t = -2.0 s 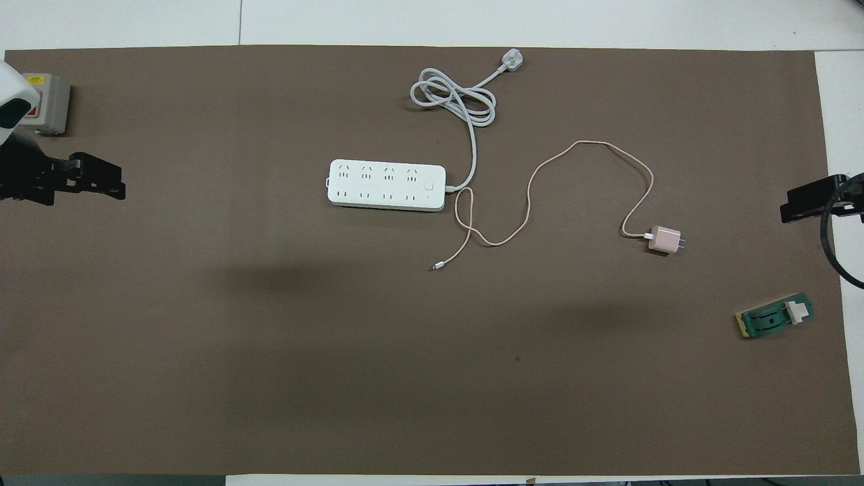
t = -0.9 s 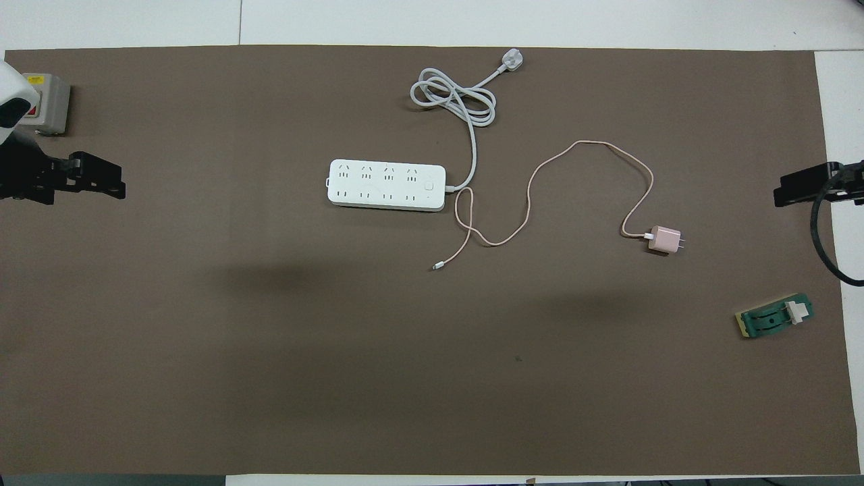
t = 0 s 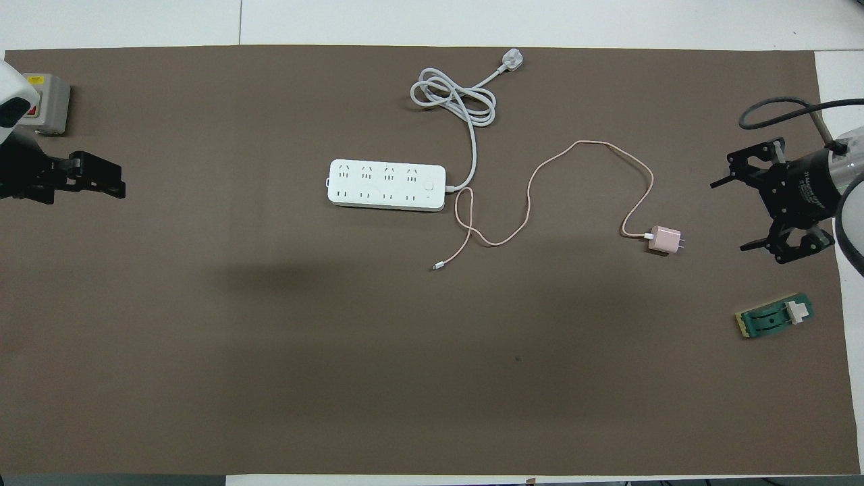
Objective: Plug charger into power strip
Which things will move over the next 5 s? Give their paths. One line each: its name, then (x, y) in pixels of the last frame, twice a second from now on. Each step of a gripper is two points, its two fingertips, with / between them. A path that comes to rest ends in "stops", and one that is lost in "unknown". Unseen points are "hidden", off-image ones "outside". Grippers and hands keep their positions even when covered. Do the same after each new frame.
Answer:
robot's left gripper: (117, 190)/(49, 196) (138, 182)/(79, 195) (145, 155)/(107, 185) (176, 156)/(147, 190) (197, 160)/(174, 195) (220, 147)/(211, 184) (235, 118)/(244, 161) (296, 174)/(306, 195) (289, 220)/(309, 230) (316, 243)/(337, 256) (332, 238)/(346, 252)
robot's right gripper: (747, 243)/(718, 186) (709, 231)/(706, 175) (695, 250)/(687, 197) (697, 260)/(681, 212) (689, 256)/(677, 209) (682, 256)/(675, 210) (671, 259)/(667, 214) (669, 262)/(664, 217) (668, 265)/(663, 220) (669, 262)/(664, 219) (665, 257)/(662, 226)

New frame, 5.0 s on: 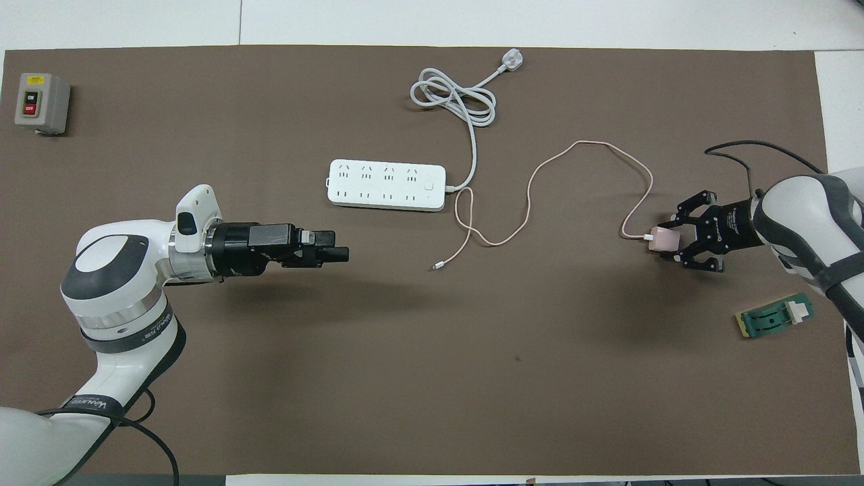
pink charger with cable: (664, 239) (662, 233) (624, 202) (553, 200) (463, 224) (415, 223) (388, 231) (379, 247) (386, 265) stops
robot's left gripper: (332, 237)/(345, 251) (328, 225)/(343, 240) (334, 228)/(347, 244) (334, 231)/(347, 245) (335, 230)/(348, 244) (357, 232)/(368, 246) (373, 235)/(382, 247) stops
robot's right gripper: (664, 256)/(661, 227) (664, 247)/(661, 224) (630, 212)/(628, 187) (552, 210)/(551, 182) (457, 238)/(453, 208) (410, 233)/(410, 203) (386, 245)/(386, 216) (378, 263)/(376, 234) (388, 277)/(384, 249) stops

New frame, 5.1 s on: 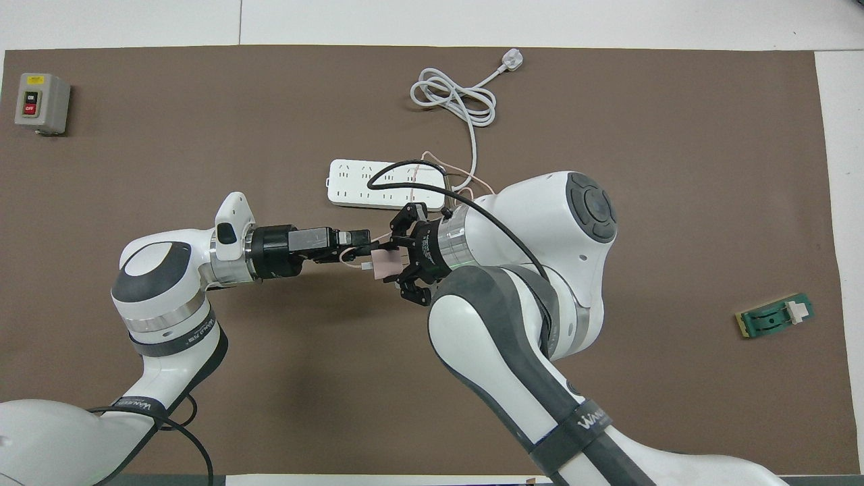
robot's left gripper: (368, 235)/(377, 244) (377, 244)/(384, 245) (373, 250)/(378, 246) (365, 251)/(367, 245) (384, 260)/(382, 253) (383, 261)/(381, 254) (384, 261)/(381, 254) (385, 262)/(382, 254) (386, 262)/(383, 254) (394, 260)/(392, 254) (396, 255)/(395, 252)

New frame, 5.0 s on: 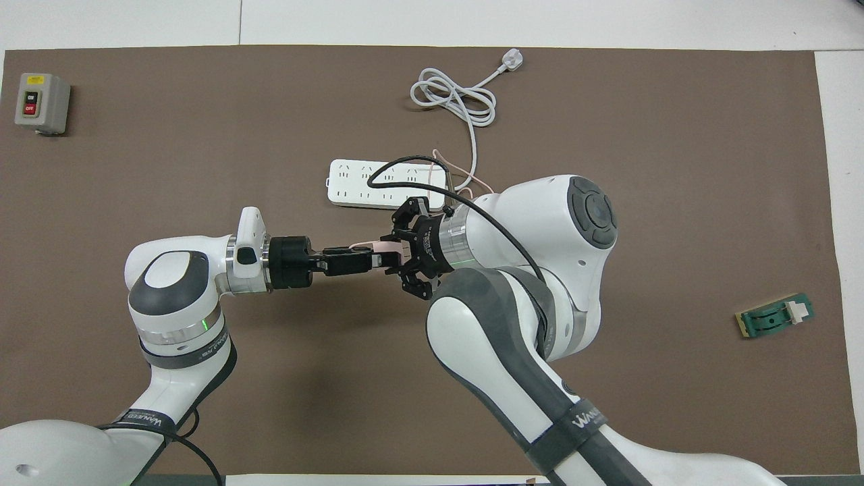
pink charger with cable: (386, 254) (381, 251) (373, 247) (361, 240) (328, 242) (276, 239) (215, 229) (176, 228) (158, 223) (147, 216) (133, 210)
robot's left gripper: (396, 255)/(395, 252) (390, 252)/(390, 250) (381, 246)/(381, 247) (368, 237)/(369, 241) (343, 238)/(343, 244) (286, 239)/(282, 249) (222, 224)/(210, 234) (182, 225)/(166, 235) (164, 217)/(145, 226) (165, 214)/(146, 223) (140, 197)/(122, 207)
robot's right gripper: (392, 267)/(387, 239) (393, 272)/(387, 233) (401, 279)/(393, 223) (447, 271)/(426, 219) (554, 260)/(513, 219) (689, 240)/(636, 204) (778, 245)/(714, 228) (829, 221)/(756, 219) (859, 212)/(785, 212) outside/(794, 221) outside/(797, 219)

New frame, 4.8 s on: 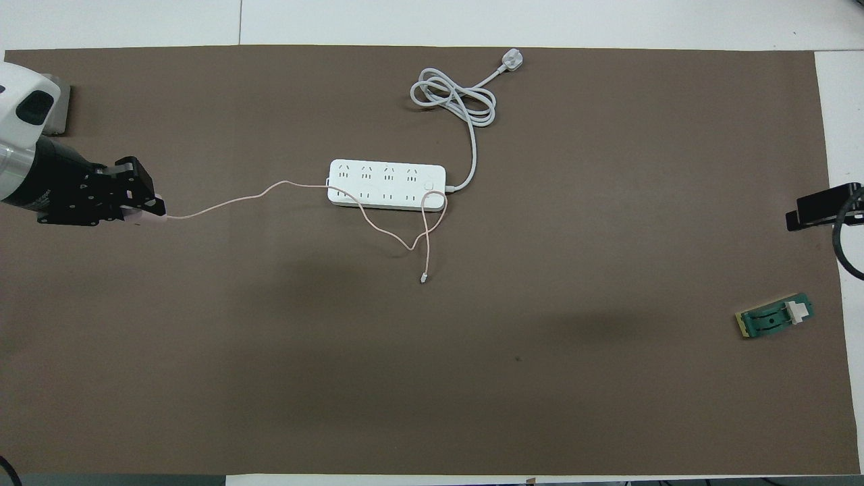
pink charger with cable: (143, 212) (120, 207) (96, 203) (101, 190) (165, 168) (229, 157) (281, 158) (316, 156) (338, 160) (342, 170) (345, 179)
robot's left gripper: (159, 208)/(140, 217) (132, 192)/(116, 207) (105, 194)/(92, 213) (109, 181)/(97, 200) (165, 156)/(158, 176) (241, 150)/(238, 169) (285, 147)/(283, 165) (317, 149)/(316, 167) (343, 152)/(342, 169) (346, 161)/(345, 177) (350, 173)/(349, 189)

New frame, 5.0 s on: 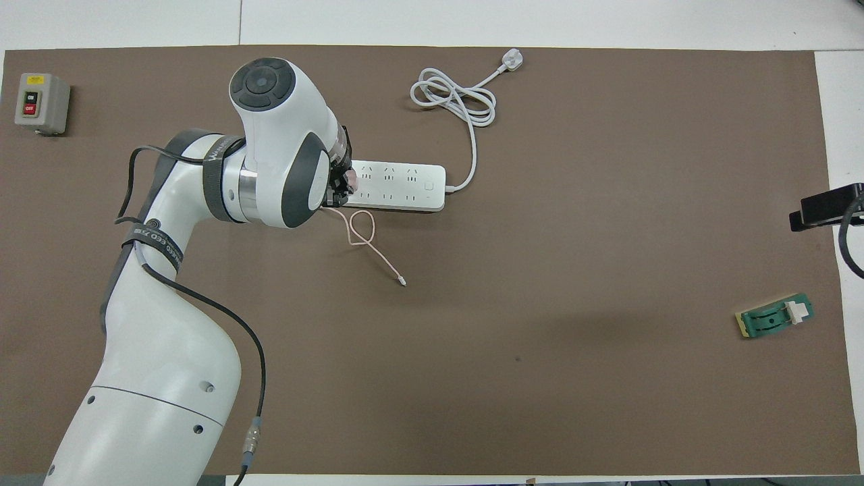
pink charger with cable: (346, 180) (341, 180) (327, 180) (262, 171) (202, 177) (150, 175) (163, 168) (212, 141) (273, 141) (327, 175) (340, 190)
robot's left gripper: (349, 173)/(348, 189) (346, 174)/(345, 190) (332, 174)/(330, 190) (261, 165)/(254, 182) (218, 176)/(205, 190) (94, 179)/(76, 189) (178, 163)/(166, 179) (216, 132)/(213, 152) (276, 134)/(277, 153) (333, 168)/(333, 185) (345, 185)/(344, 201)

